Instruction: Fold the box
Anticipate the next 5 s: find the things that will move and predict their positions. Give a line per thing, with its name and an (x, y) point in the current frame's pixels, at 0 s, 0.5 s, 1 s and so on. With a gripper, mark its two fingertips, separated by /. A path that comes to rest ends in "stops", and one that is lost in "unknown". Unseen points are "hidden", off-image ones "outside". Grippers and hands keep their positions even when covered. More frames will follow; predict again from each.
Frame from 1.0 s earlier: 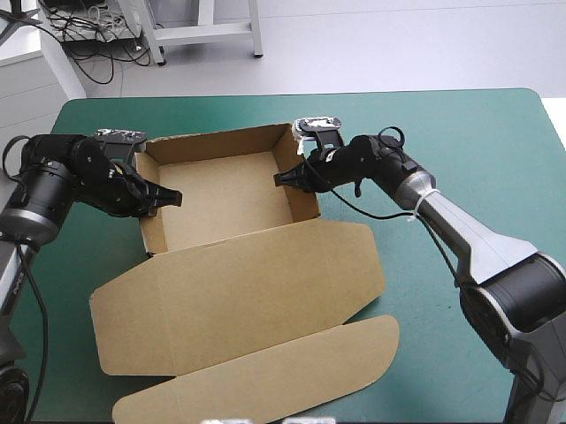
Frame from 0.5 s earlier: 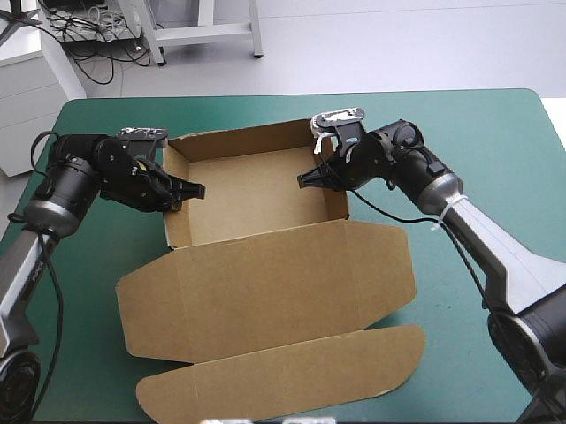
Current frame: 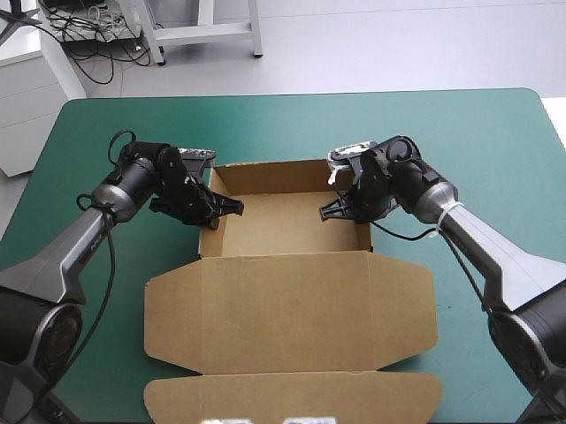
open cardboard box: (290, 312) (286, 316) (284, 318) (285, 318) (286, 318) (286, 318) (286, 318) (306, 310) (443, 241) (492, 257) (495, 261)
left gripper: (209, 224)/(217, 225) (205, 223)/(228, 227) (182, 195)/(210, 200) (146, 149)/(176, 156) (104, 119)/(134, 127) (85, 214)/(116, 220) (82, 326)/(112, 331) (88, 341)/(118, 346) (88, 341)/(117, 346) (83, 338)/(112, 344) (83, 338)/(112, 344)
right gripper: (358, 220)/(366, 219) (351, 231)/(371, 229) (348, 221)/(373, 219) (348, 199)/(373, 196) (346, 182)/(372, 178) (346, 206)/(371, 204) (349, 237)/(372, 236) (376, 228)/(382, 227) (533, 194)/(539, 197) outside outside

